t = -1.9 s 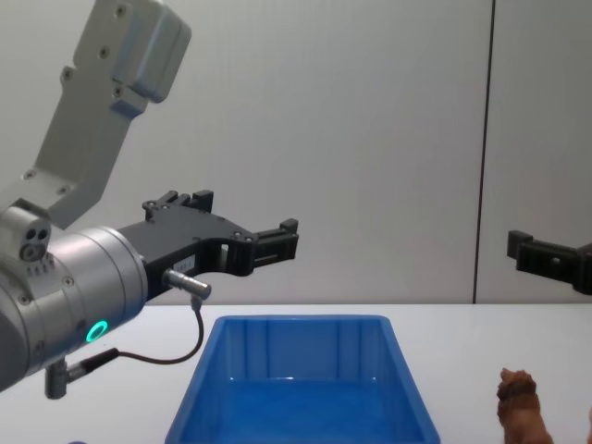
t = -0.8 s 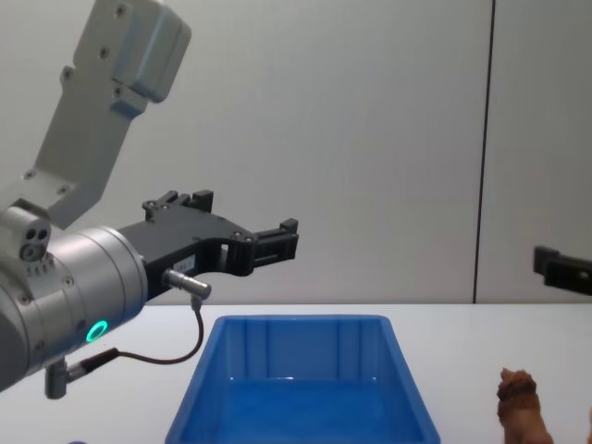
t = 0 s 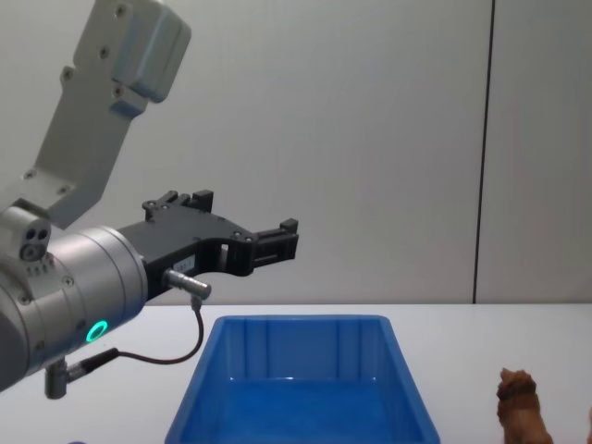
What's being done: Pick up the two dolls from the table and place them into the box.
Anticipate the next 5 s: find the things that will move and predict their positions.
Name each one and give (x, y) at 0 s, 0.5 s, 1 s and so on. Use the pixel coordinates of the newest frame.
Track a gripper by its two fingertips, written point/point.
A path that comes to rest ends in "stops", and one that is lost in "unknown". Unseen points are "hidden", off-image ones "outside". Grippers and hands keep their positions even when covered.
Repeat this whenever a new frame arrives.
pink toy pig: (590, 429) (590, 429) (589, 424) (585, 370) (548, 291) (453, 262) (370, 326) (292, 410) stops
right gripper: outside (584, 442)/(590, 437) (590, 442)/(590, 442) (588, 392)/(590, 383) (539, 306)/(573, 294) (440, 271)/(484, 261) (380, 276)/(434, 264) (330, 286)/(398, 271) (400, 297)/(470, 282) (457, 340)/(531, 326) (473, 366)/(529, 354)

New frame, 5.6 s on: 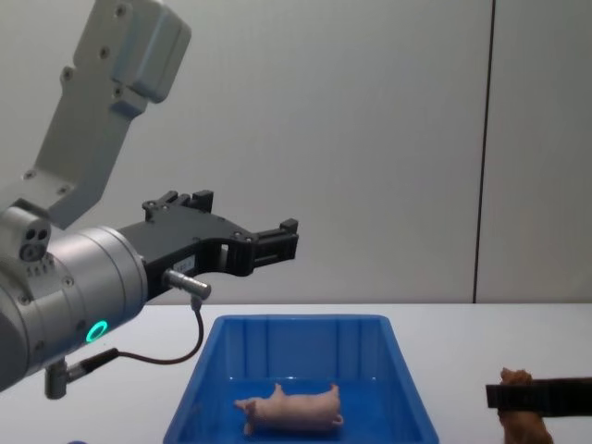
pink toy pig: (292, 410) (292, 410) (292, 410) (287, 408) (279, 402) stops
brown toy lion: (523, 413) (511, 406) (466, 319) (391, 316) (340, 400) (313, 426) stops
left gripper: (205, 203)/(291, 237) (205, 203)/(291, 237) (205, 203)/(291, 237) (205, 203)/(291, 237) (205, 203)/(291, 237) (205, 203)/(291, 237) (198, 203)/(284, 238) (169, 210)/(257, 246) (80, 255)/(174, 292) (41, 331)/(139, 365) (41, 395)/(136, 427)
right gripper: (491, 397)/(526, 388) (486, 376)/(513, 367) (443, 282)/(468, 275) (368, 242)/(400, 233) (326, 262)/(369, 251) (347, 276)/(399, 267) (405, 281)/(466, 273) (443, 287)/(511, 279) (452, 289)/(522, 279) stops

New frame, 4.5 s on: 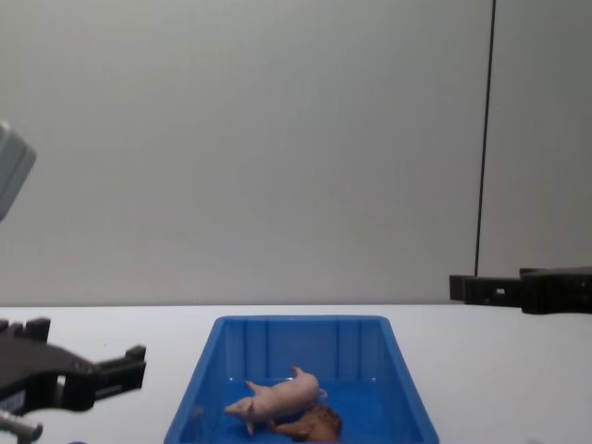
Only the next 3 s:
blue ball: (77, 442) hidden (77, 442) (75, 432) (71, 404) (155, 298) (227, 401)
left gripper: (41, 331)/(139, 365) (41, 395)/(136, 427) (48, 430)/(135, 442) (55, 430)/(124, 434) (57, 395)/(103, 409) (144, 291)/(183, 303) (239, 237)/(302, 259)

